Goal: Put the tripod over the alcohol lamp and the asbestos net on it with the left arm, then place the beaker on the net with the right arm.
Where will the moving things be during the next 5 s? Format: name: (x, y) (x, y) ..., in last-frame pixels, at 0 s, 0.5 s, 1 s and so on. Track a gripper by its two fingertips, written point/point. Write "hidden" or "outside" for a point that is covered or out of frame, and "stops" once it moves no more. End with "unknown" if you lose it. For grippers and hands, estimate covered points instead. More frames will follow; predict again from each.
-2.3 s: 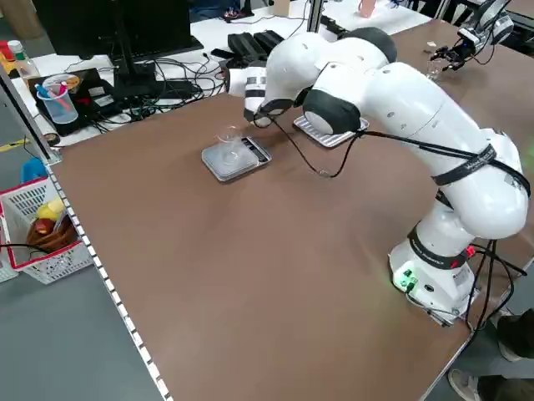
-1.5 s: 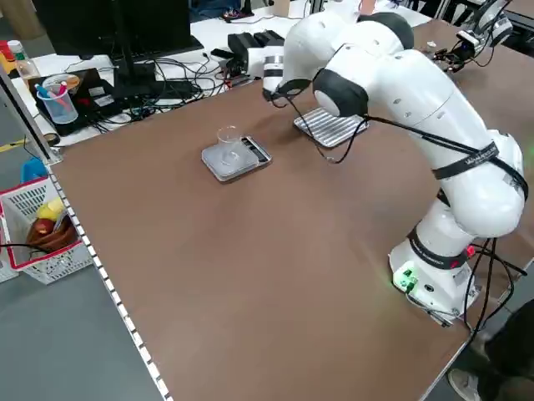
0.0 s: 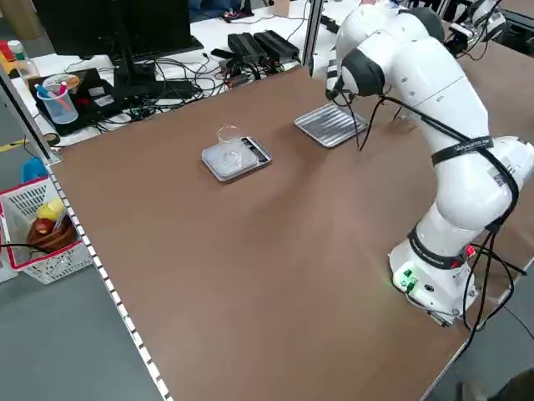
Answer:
left black gripper: (337, 99)/(344, 98) (340, 105)/(347, 103) (343, 110)/(350, 109) (344, 112)/(350, 110) (342, 113)/(352, 110) (339, 113)/(354, 109) (337, 113)/(357, 108) (330, 107)/(355, 101) (322, 96)/(349, 90) (314, 84)/(342, 78) (308, 70)/(335, 63)
right black gripper: (426, 49)/(436, 60) (423, 43)/(433, 53) (420, 36)/(430, 46) (418, 35)/(429, 45) (418, 35)/(428, 45) (419, 36)/(429, 46) (419, 38)/(429, 48) (424, 44)/(434, 54) (426, 52)/(436, 63) (422, 60)/(432, 70) (420, 65)/(430, 75)

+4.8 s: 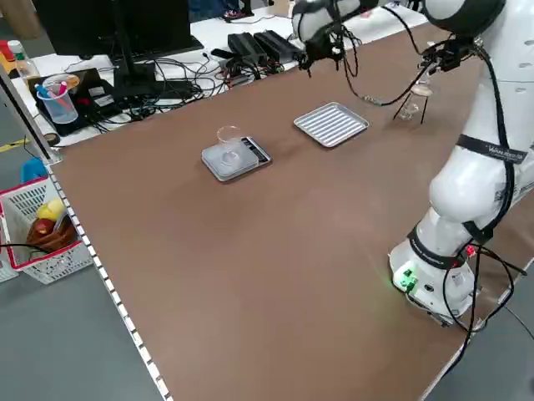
left black gripper: (310, 77)/(337, 70) (305, 60)/(332, 53) (305, 42)/(332, 35) (310, 23)/(335, 16) (304, 18)/(330, 12) (304, 20)/(330, 13) (305, 22)/(331, 15) (304, 21)/(330, 14) (303, 20)/(329, 13) (301, 19)/(327, 12) (294, 18)/(321, 11)

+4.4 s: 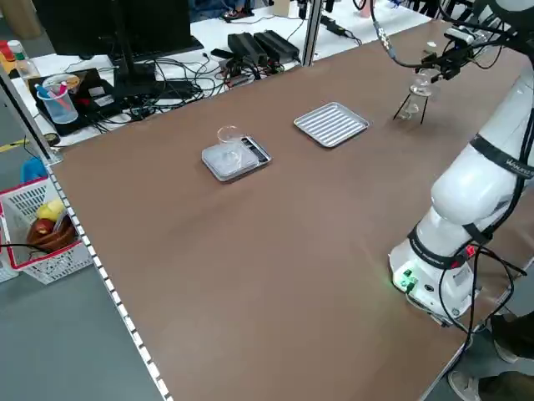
left black gripper: (302, 19)/(329, 13) (295, 18)/(322, 11) (288, 17)/(316, 10) stops
right black gripper: (416, 69)/(431, 82) (418, 66)/(434, 77) (420, 62)/(436, 73) (426, 43)/(443, 51) (432, 19)/(451, 24) outside outside outside outside outside outside

